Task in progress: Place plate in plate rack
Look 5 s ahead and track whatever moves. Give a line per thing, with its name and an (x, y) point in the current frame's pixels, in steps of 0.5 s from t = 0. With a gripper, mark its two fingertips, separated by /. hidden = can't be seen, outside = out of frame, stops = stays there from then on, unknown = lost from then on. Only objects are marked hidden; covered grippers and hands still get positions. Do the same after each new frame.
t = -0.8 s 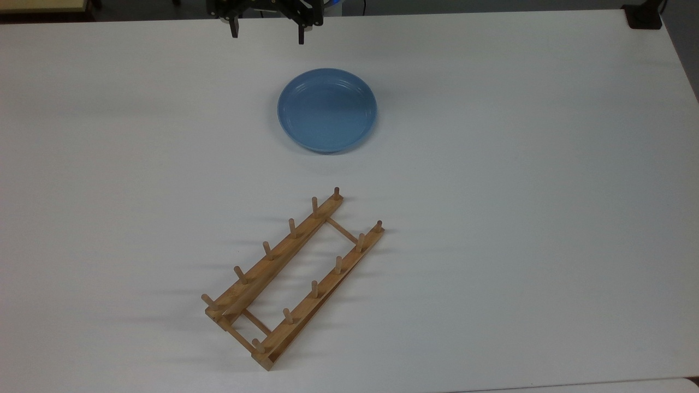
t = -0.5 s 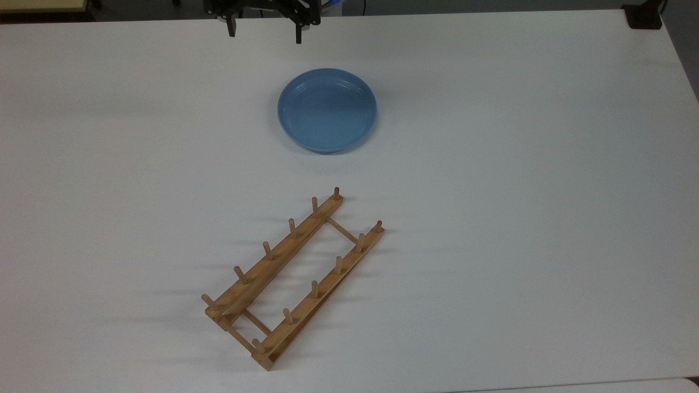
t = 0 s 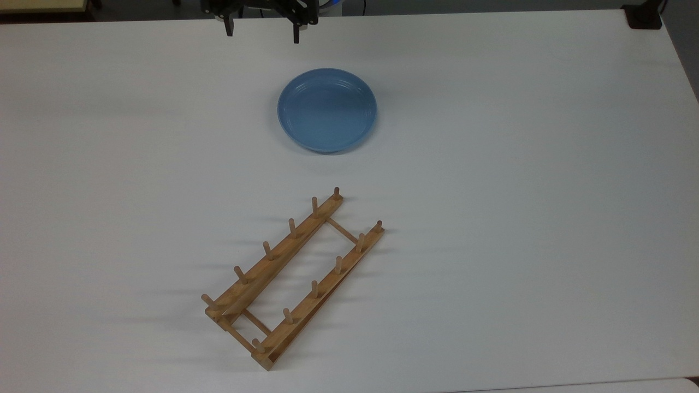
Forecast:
blue plate: (327, 110) (327, 110) (327, 110) (327, 110) (327, 110) (327, 110) (327, 110) (328, 116) (335, 121) (345, 138) (325, 197)
gripper: (234, 31)/(294, 38) (233, 31)/(294, 37) (230, 37)/(291, 40) (235, 81)/(287, 67) (255, 115)/(287, 103) (266, 128)/(290, 118) (279, 131)/(293, 124) (284, 130)/(286, 129) (282, 130)/(285, 129) (292, 124)/(295, 123) (258, 167)/(262, 168)

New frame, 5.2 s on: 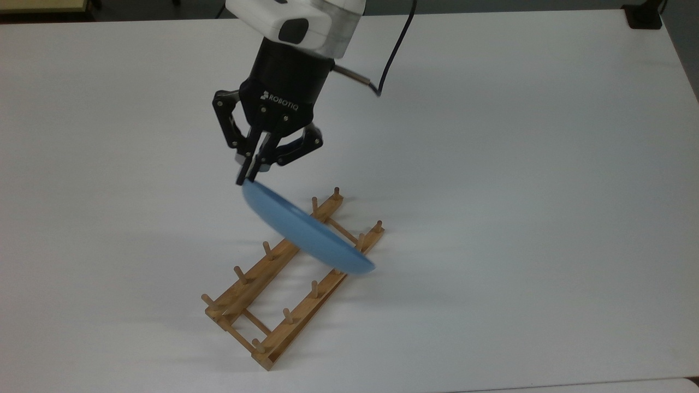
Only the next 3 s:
blue plate: (307, 228) (288, 246) stops
gripper: (240, 181)/(244, 183) (229, 196)/(232, 198) (236, 203)/(240, 205) (226, 190)/(272, 211) (247, 170)/(307, 199) (285, 92)/(346, 107) (243, 34)/(304, 39)

